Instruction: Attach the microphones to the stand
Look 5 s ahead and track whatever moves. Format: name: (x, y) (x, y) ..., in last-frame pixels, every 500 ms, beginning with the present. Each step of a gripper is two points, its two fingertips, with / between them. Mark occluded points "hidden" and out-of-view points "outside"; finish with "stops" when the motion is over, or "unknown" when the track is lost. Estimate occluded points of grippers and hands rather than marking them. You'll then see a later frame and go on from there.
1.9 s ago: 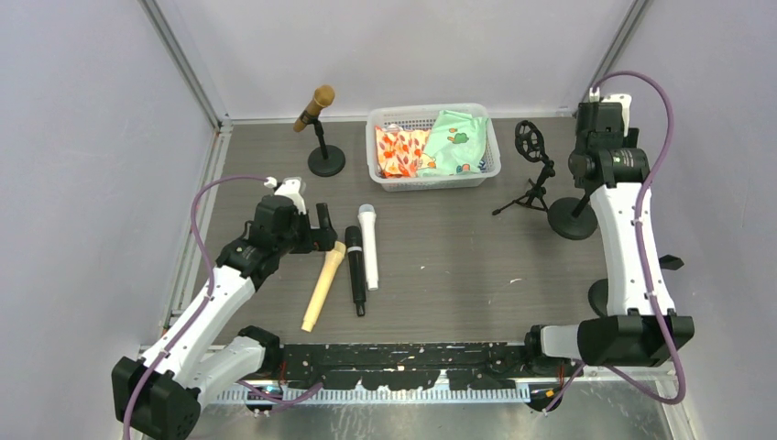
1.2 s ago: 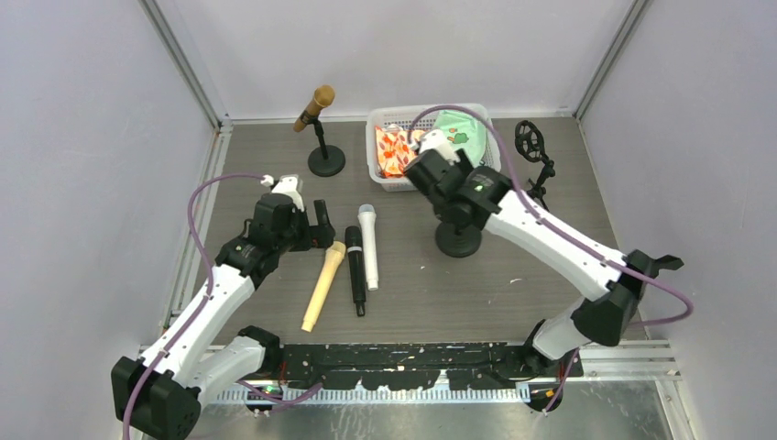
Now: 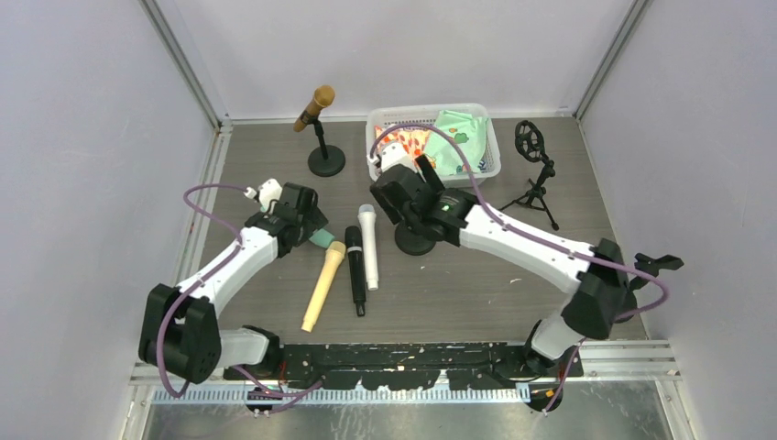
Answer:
mint green microphone: (297, 227) (297, 227) (297, 227) (293, 207) (306, 165) (350, 140) (364, 136) (391, 132) (420, 173) (421, 194) (420, 202)
robot's left gripper: (288, 244)/(316, 222) (294, 240)/(313, 215) (295, 240)/(305, 222) (286, 220)/(293, 210) (316, 164)/(323, 156) (361, 143)/(367, 143) (369, 150)/(375, 153) (358, 145)/(374, 154) (337, 126)/(361, 144) (385, 168)/(406, 187) (399, 194)/(416, 217)
robot's right gripper: (399, 201)/(428, 183) (417, 183)/(453, 168) (433, 189)/(467, 175) (435, 189)/(469, 177) (391, 205)/(419, 187) (362, 201)/(387, 182) (348, 190)/(363, 180) (382, 179)/(398, 165) (446, 191)/(457, 172) (454, 195)/(456, 177) (452, 192)/(451, 176)

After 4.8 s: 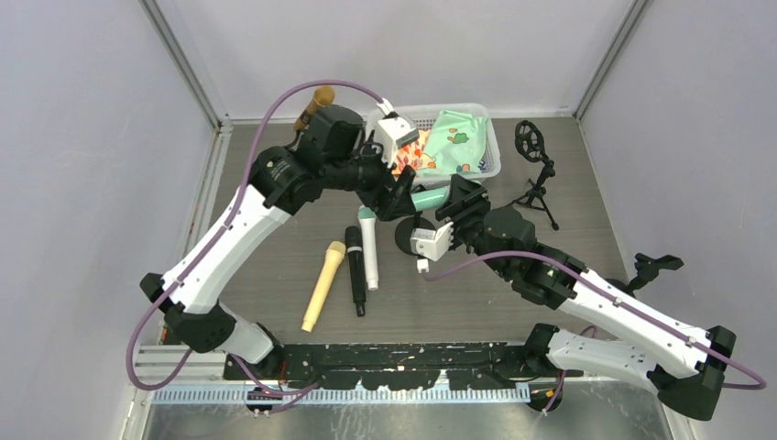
mint green microphone: (420, 202) (420, 203) (416, 180) (414, 162) (416, 155) (420, 164) (452, 162) (495, 160) (516, 164) (518, 168) (511, 174)
robot's left gripper: (397, 186)/(415, 209) (409, 212)/(414, 221) (396, 193)/(405, 203) (395, 175)/(405, 182) (409, 175)/(418, 182) (412, 183)/(421, 191) (392, 182)/(424, 193) (392, 194)/(430, 188) (397, 203)/(432, 191) (408, 193)/(423, 187) (410, 193)/(426, 192)
robot's right gripper: (452, 193)/(452, 176) (452, 192)/(451, 176) (449, 185)/(467, 156) (466, 148)/(499, 148) (432, 136)/(452, 145) (422, 134)/(432, 140) (462, 128)/(476, 135) (503, 132)/(521, 139) (521, 138)/(540, 144) (521, 141)/(541, 147) (514, 148)/(534, 152)

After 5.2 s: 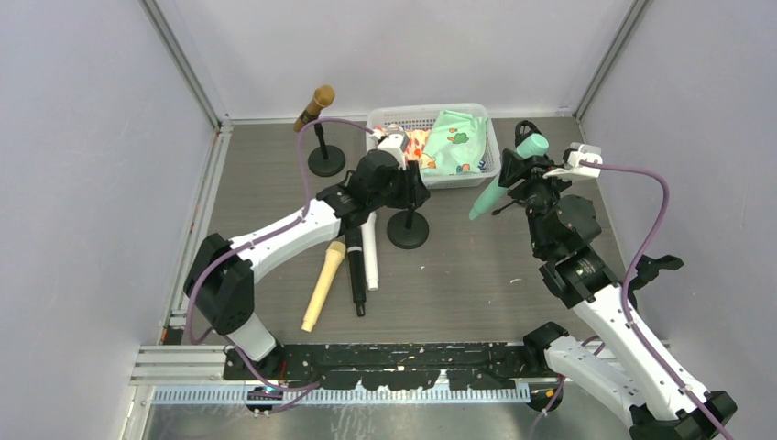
black round-base microphone stand: (408, 218) (408, 219) (408, 219) (409, 220) (414, 223) (426, 233) (433, 241) stops
mint green microphone: (509, 176) (502, 173) (496, 172) (488, 172) (481, 174) (471, 174) (461, 179) (453, 183) stops
robot's left gripper: (412, 193)/(427, 195) (397, 199)/(427, 210) (404, 201)/(428, 211) (411, 192)/(421, 196) (418, 196)/(425, 199) (430, 204)/(436, 208) (434, 208)/(440, 212) stops
robot's right gripper: (509, 150)/(529, 153) (503, 146)/(522, 150) (495, 147)/(513, 150) (491, 147)/(508, 149) (482, 151)/(498, 151) (479, 148)/(494, 143) (465, 156)/(481, 149) (452, 169)/(468, 158) (440, 174)/(455, 164) (427, 192)/(440, 186) (429, 195)/(441, 190)

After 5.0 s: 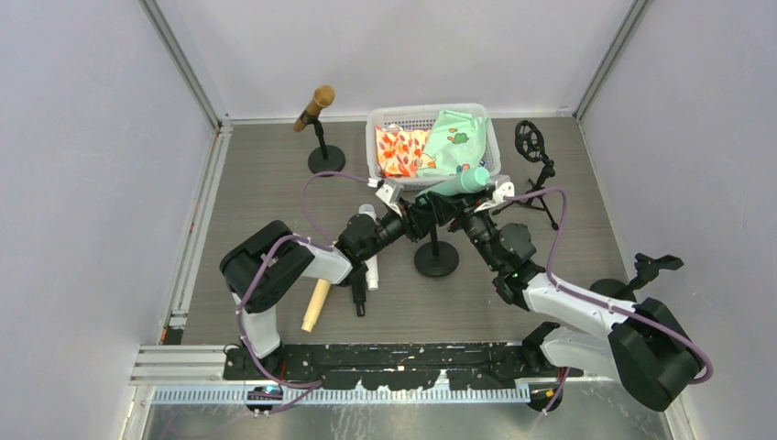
black round-base microphone stand: (435, 242) (433, 246) (426, 242) (423, 243) (422, 243) (422, 243) (422, 243) (421, 243) (421, 243) (421, 245) (408, 238)
mint green microphone: (452, 187) (458, 197) (457, 202) (455, 210) (454, 212) (452, 213) (447, 213) (437, 213) (431, 210) (429, 213) (417, 200)
robot's left gripper: (438, 209)/(443, 213) (440, 211)/(445, 215) (436, 210)/(440, 215) (435, 213)/(439, 219) (435, 216)/(439, 222) (434, 217)/(438, 223) (433, 216)/(438, 222) (436, 219)/(440, 225) (435, 219)/(440, 225) (435, 222)/(440, 228) (423, 211)/(428, 217)
robot's right gripper: (429, 195)/(440, 190) (438, 204)/(458, 196) (464, 198)/(489, 192) (454, 208)/(479, 204) (454, 215)/(472, 212) (452, 217)/(469, 213) (445, 219)/(462, 215) (436, 227)/(452, 223) (430, 223)/(446, 219) (427, 220)/(453, 213) (474, 176)/(508, 166)

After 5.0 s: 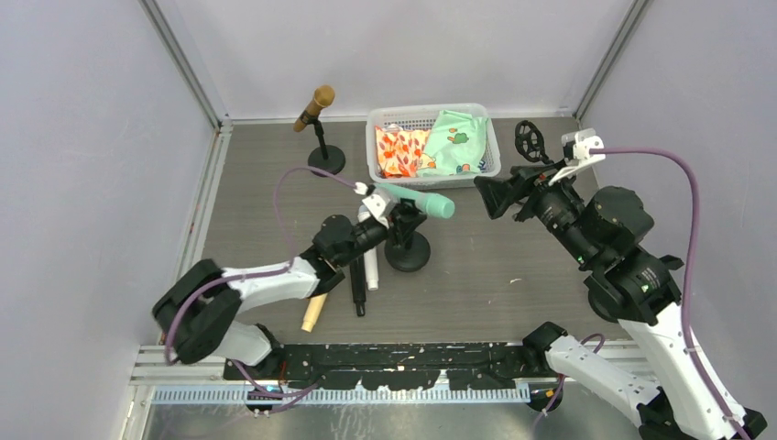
black round-base microphone stand: (407, 237) (328, 184) (286, 162) (277, 150) stops
mint green microphone: (416, 199) (316, 142) (269, 124) (260, 115) stops
robot's left gripper: (418, 206)/(424, 212) (301, 143)/(309, 144) (279, 132)/(286, 132) (265, 120)/(272, 121) (256, 133)/(281, 133) (269, 157)/(298, 152) (286, 193)/(316, 182) (307, 244)/(339, 240) (311, 268)/(341, 265) (314, 281)/(339, 279) (321, 279)/(333, 278)
robot's right gripper: (475, 176)/(509, 166) (462, 192)/(495, 183) (457, 203)/(489, 194) (455, 204)/(486, 196) (459, 197)/(492, 195) (467, 192)/(503, 194) (480, 188)/(517, 195) (476, 185)/(512, 192) (476, 185)/(511, 192) (485, 174)/(522, 183) (485, 170)/(522, 178)

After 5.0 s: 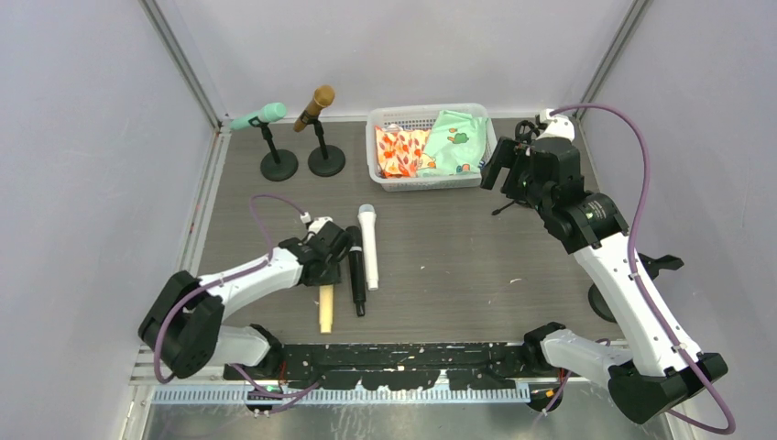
cream yellow microphone: (327, 284) (341, 241) (373, 212) (390, 206) (399, 205) (411, 199) (422, 194) (439, 189) (512, 181) (615, 192) (643, 203)
robot's left gripper: (321, 279)/(332, 278) (332, 232)/(344, 233) (382, 202)/(391, 207) (397, 194)/(405, 200) (403, 199)/(411, 205) (409, 206)/(423, 217) (421, 218)/(428, 224) (422, 217)/(429, 223) (435, 184)/(458, 193) (479, 150)/(508, 148) (506, 134)/(538, 130)
robot's right gripper: (485, 170)/(522, 178) (468, 163)/(499, 171) (411, 176)/(434, 176) (391, 182)/(414, 182) (390, 183)/(402, 182) (414, 169)/(427, 172) (419, 166)/(433, 171) (424, 171)/(432, 173) (526, 159)/(541, 165) (629, 172)/(644, 182) (653, 189)/(669, 199)

